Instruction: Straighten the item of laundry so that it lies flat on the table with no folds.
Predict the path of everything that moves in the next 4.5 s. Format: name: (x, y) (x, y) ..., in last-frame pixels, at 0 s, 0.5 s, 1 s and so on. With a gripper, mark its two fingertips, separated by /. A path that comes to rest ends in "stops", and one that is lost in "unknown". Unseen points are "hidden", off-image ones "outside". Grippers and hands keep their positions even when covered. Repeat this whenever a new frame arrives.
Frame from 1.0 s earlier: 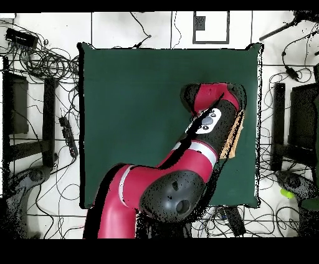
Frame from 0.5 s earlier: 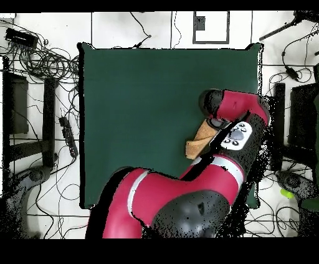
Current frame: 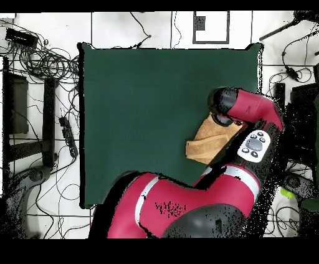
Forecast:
gripper: (235, 115)/(243, 121) (228, 107)/(236, 114) (230, 110)/(238, 117) (227, 107)/(233, 115) (234, 106)/(241, 114) (267, 85)/(273, 94) (277, 72)/(283, 81) (278, 71)/(285, 80) (271, 79)/(277, 88) (260, 82)/(267, 91)

